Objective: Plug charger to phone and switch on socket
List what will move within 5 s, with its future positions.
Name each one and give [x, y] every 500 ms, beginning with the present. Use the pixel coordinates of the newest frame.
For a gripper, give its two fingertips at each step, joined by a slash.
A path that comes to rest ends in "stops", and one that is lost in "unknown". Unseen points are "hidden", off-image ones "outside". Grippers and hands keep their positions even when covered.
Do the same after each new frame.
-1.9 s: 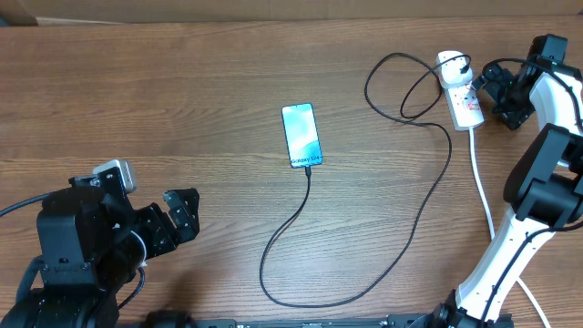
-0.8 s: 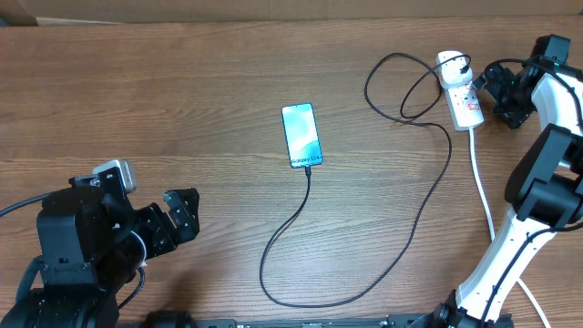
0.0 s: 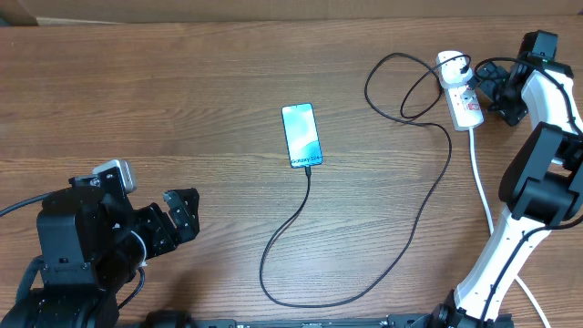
robot's right gripper: [472, 87]/[501, 113] [471, 87]/[500, 112] [470, 88]/[500, 112] [468, 90]/[497, 114] [461, 93]/[490, 117] [522, 73]/[552, 110] [506, 109]/[555, 145] [492, 159]/[543, 190] [489, 159]/[540, 189] [470, 177]/[523, 192] [453, 229]/[508, 233]

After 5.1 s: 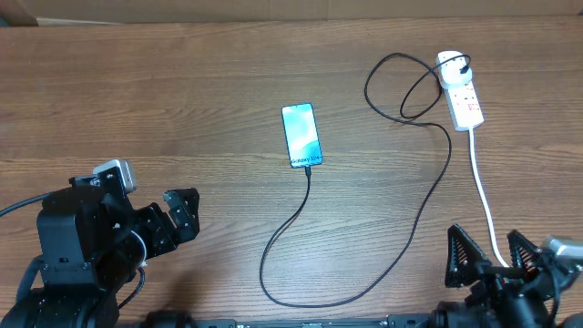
robot's left gripper: [143, 214]/[194, 195] [143, 214]/[194, 195] [143, 214]/[194, 195] [143, 214]/[194, 195] [143, 214]/[194, 195] [143, 214]/[194, 195] [143, 214]/[194, 195] [143, 214]/[194, 195] [143, 214]/[194, 195] [137, 233]/[189, 211] [153, 194]/[205, 190]
robot's right gripper: [454, 228]/[510, 231] [428, 207]/[480, 200] [420, 189]/[472, 177] [399, 191]/[445, 175] [393, 195]/[439, 179] [406, 189]/[455, 180] [413, 186]/[463, 180] stops

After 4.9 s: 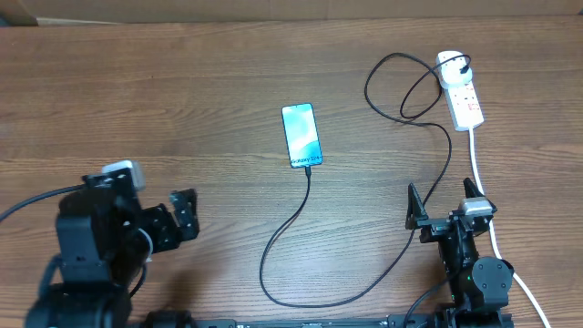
robot's left gripper: [140, 206]/[193, 194] [178, 179]/[227, 195] [166, 183]/[218, 196] [154, 182]/[207, 190] [141, 185]/[190, 181] [142, 196]/[190, 189] stops

